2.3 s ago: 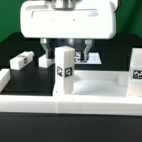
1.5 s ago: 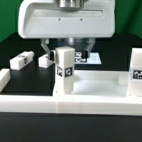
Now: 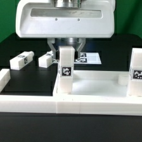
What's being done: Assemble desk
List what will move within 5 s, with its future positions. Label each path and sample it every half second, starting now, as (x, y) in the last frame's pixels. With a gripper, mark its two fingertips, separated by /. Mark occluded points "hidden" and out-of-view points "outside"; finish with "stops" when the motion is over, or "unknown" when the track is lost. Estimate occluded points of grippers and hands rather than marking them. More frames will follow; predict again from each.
gripper: (59, 59)/(72, 58) (59, 58)/(71, 59) (60, 58)/(69, 59) (59, 57)/(70, 60) (54, 57)/(79, 60) (53, 58)/(82, 58) (53, 58)/(83, 58) (54, 59)/(83, 57) (52, 60)/(81, 57) (50, 63)/(73, 56) (54, 62)/(69, 57)

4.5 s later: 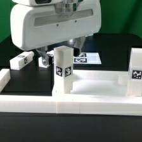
gripper: (50, 63)/(73, 56) (54, 62)/(69, 57) (56, 61)/(68, 58) (56, 60)/(70, 59) (57, 59)/(70, 60) (56, 58)/(69, 60) (54, 50)/(80, 53) (68, 43)/(92, 46) (68, 43)/(92, 47) (76, 39)/(96, 43) (78, 40)/(97, 44)

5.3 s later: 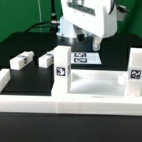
gripper: (81, 41)/(94, 48) (87, 44)/(92, 53) (89, 51)/(91, 62) (90, 54)/(93, 65) (90, 54)/(93, 66) (88, 57)/(92, 67) (85, 61)/(89, 70) (84, 64)/(88, 72) (81, 71)/(85, 81) (81, 73)/(84, 81) (82, 76)/(82, 78)

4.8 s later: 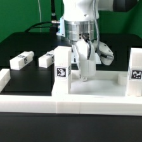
white desk leg: (63, 70) (65, 70) (66, 69) (68, 69) (80, 68) (97, 65) (111, 63) (117, 61) (121, 57) (121, 56) (120, 55)
white desk leg: (135, 72) (134, 69) (132, 66) (131, 63) (125, 57) (119, 49) (114, 46) (107, 44) (93, 43) hidden hidden
white desk top: (97, 87) (96, 85) (94, 83) (92, 80) (90, 77) (88, 75) (93, 74) (94, 73) (92, 72) (90, 73) (88, 74)
gripper: (82, 76)/(83, 79) (82, 76)/(82, 78) (74, 70)/(75, 71) (71, 70)/(72, 71) (63, 71)/(65, 71) (62, 71)/(64, 71) (65, 75)/(68, 75) (66, 77)/(69, 77) (69, 79)/(71, 79) (70, 80)/(72, 80) (77, 85)/(79, 85)

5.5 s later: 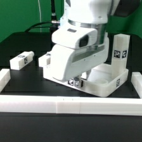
white desk leg: (120, 54) (113, 53) (116, 54) (121, 56) (125, 56) stops
white desk leg: hidden (61, 47) (60, 52) (62, 55) (66, 55) stops
white desk top: (86, 75) (80, 77) (87, 81) (94, 84) (97, 85) stops
gripper: (79, 86)/(81, 85) (85, 89)/(85, 88) (94, 92)/(93, 90) (111, 99)/(110, 97) (112, 99)/(111, 97) (105, 85)/(103, 72) (83, 66)/(85, 55) (77, 69)/(83, 58) (33, 64)/(54, 56) (24, 59)/(50, 54) outside/(23, 55)

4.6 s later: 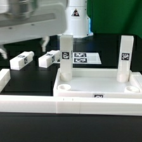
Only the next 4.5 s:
gripper: (10, 57)/(37, 51) outside/(24, 55) (3, 53)/(25, 54) (13, 53)/(33, 55) (26, 53)/(43, 55) (26, 52)/(43, 55) (28, 51)/(45, 53) (31, 55)/(47, 57) (32, 55)/(48, 57) (37, 56)/(54, 59)

